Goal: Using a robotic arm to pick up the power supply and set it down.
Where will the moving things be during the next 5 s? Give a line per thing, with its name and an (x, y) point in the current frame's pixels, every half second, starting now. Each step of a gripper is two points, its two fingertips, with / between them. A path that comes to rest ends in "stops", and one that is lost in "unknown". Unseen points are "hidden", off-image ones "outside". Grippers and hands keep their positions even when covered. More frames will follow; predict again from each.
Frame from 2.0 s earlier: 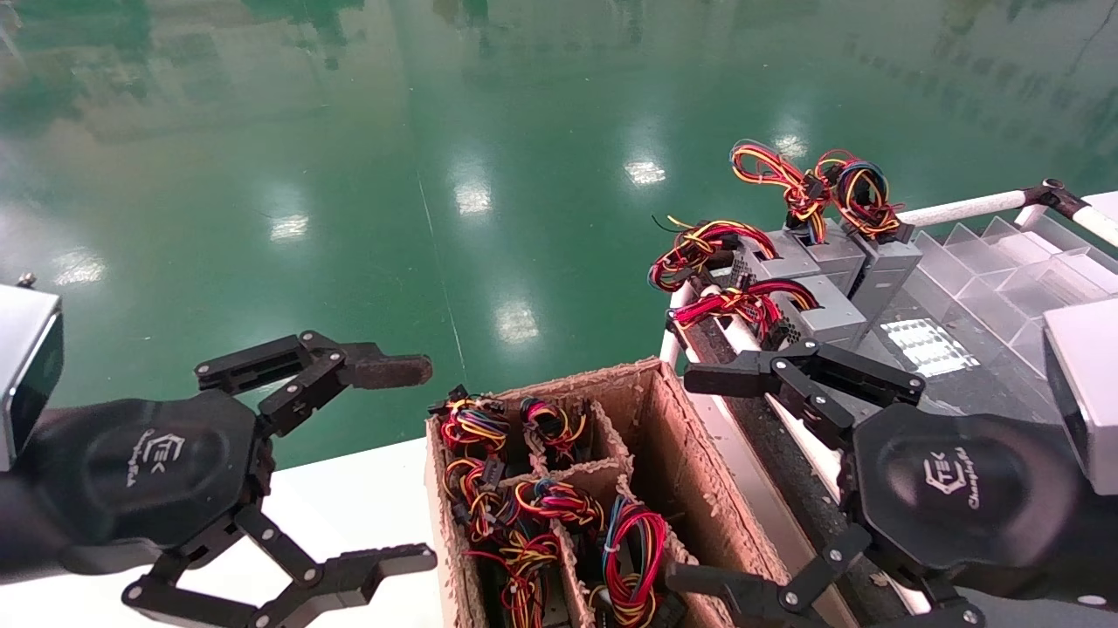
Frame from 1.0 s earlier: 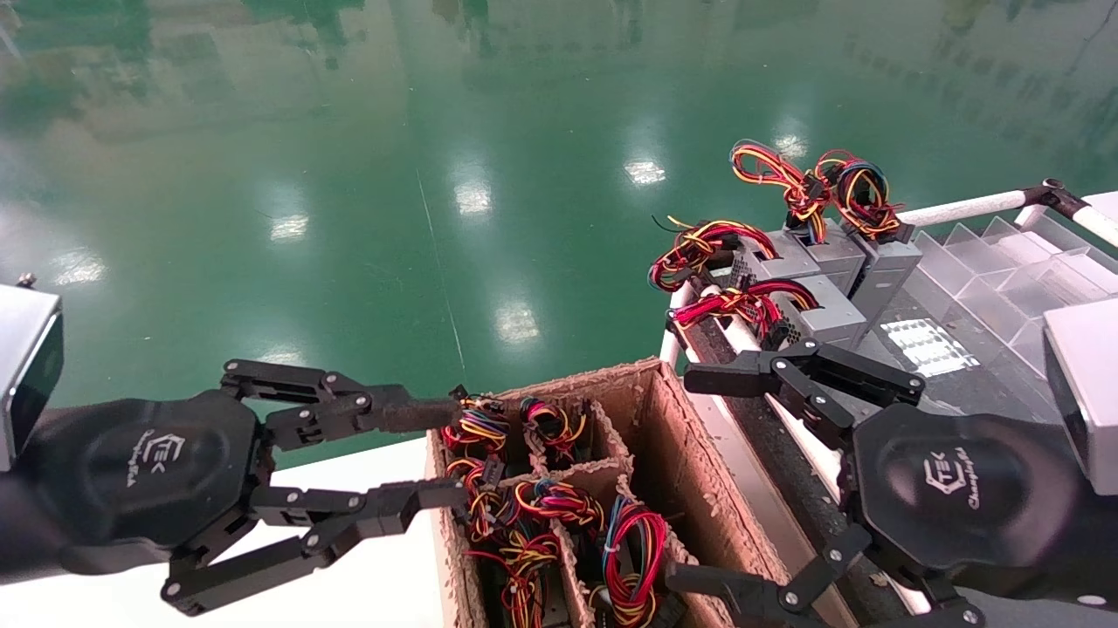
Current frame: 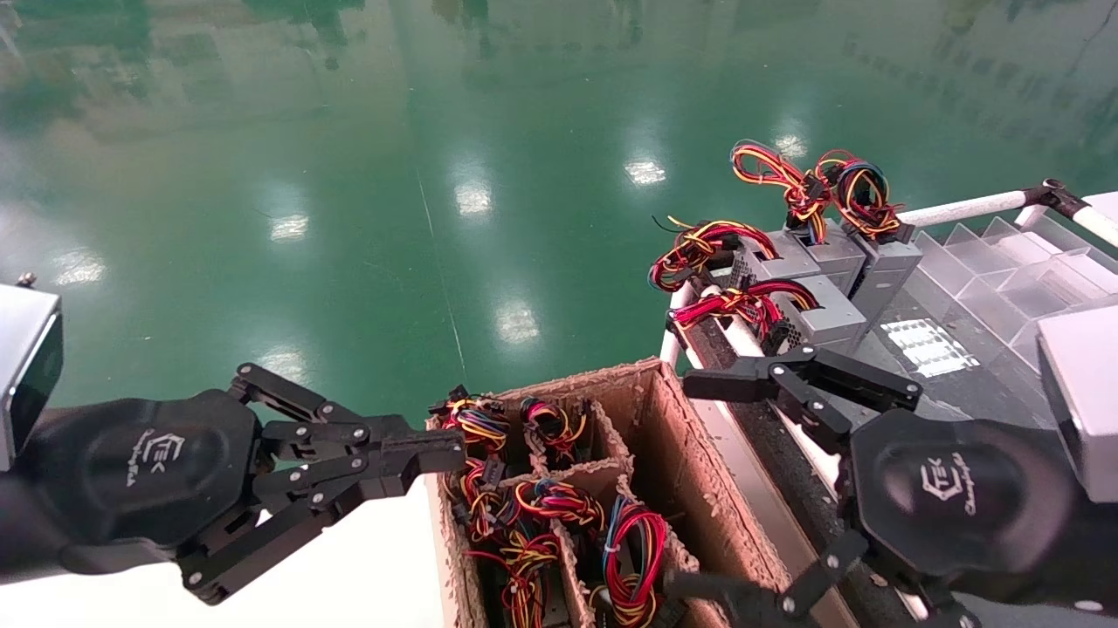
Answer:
grey power supply with coloured cables: (632, 597) (632, 597) (632, 597) (632, 597) (632, 597) (632, 597) (632, 594) (636, 576) (649, 523) (732, 397) (921, 352)
robot's left gripper: (465, 457)/(465, 447) (464, 469)/(463, 436) (454, 509)/(454, 403) (434, 548)/(437, 377) (424, 563)/(430, 369) stops
robot's right gripper: (681, 562)/(691, 412) (701, 566)/(714, 458) (681, 586)/(689, 494) (649, 576)/(650, 488) (634, 562)/(633, 501) (624, 535)/(624, 512) (614, 514)/(615, 506) (603, 465)/(604, 455) (634, 373)/(636, 363) (767, 202)/(771, 190) (1062, 62)/(1071, 49)

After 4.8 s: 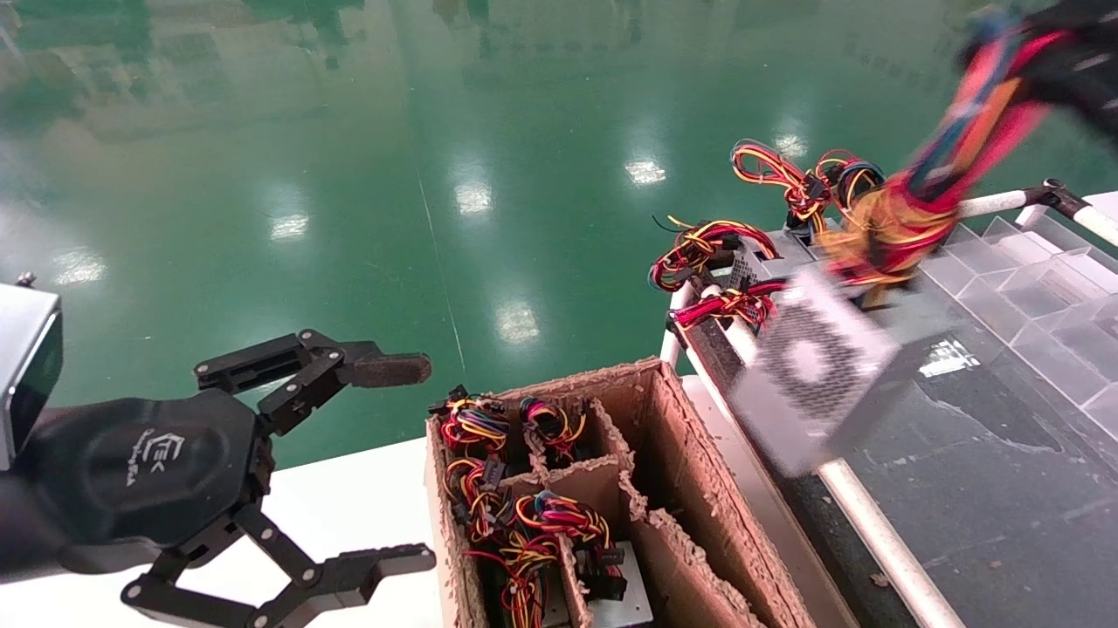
grey power supply with coloured cables: (849, 344) (1029, 365) (1031, 413) (982, 382) (934, 350) (914, 327) (899, 309) (874, 307) stops
robot's right gripper: (927, 103)/(933, 91) outside outside (1115, 194)/outside (1046, 177)/(1052, 171) (1008, 164)/(1013, 159) (971, 152)/(977, 147) (915, 150)/(920, 145) (885, 161)/(890, 156) (880, 177)/(893, 162) (920, 84)/(962, 44)

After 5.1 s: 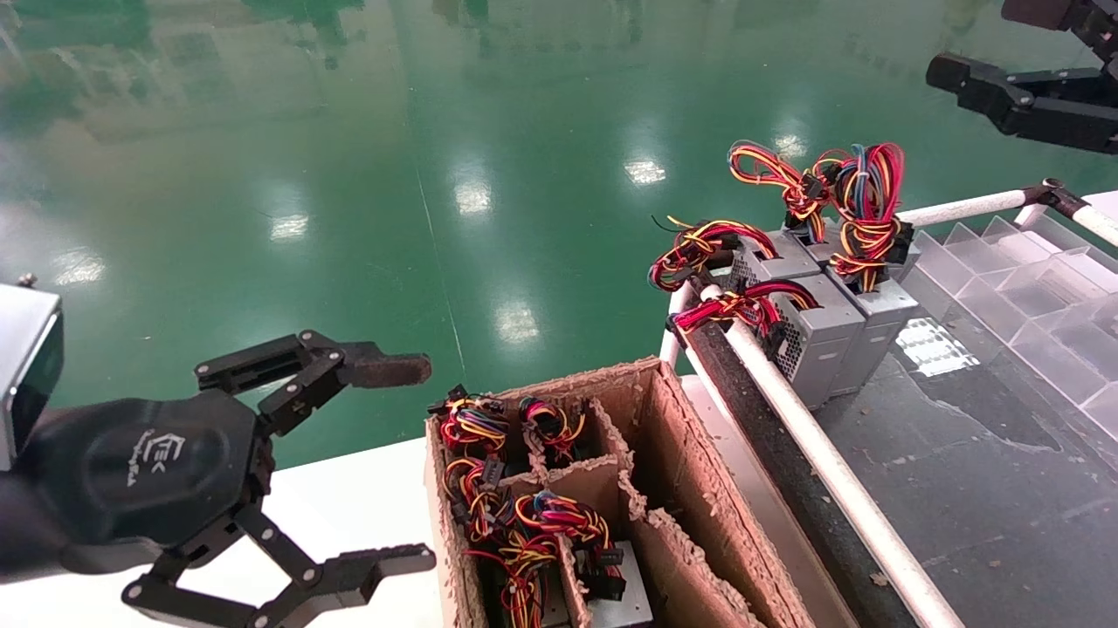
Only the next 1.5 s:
robot's right gripper: (922, 83)/(970, 37) (882, 142)/(936, 74) (813, 236)/(855, 154) (741, 365)/(768, 262)

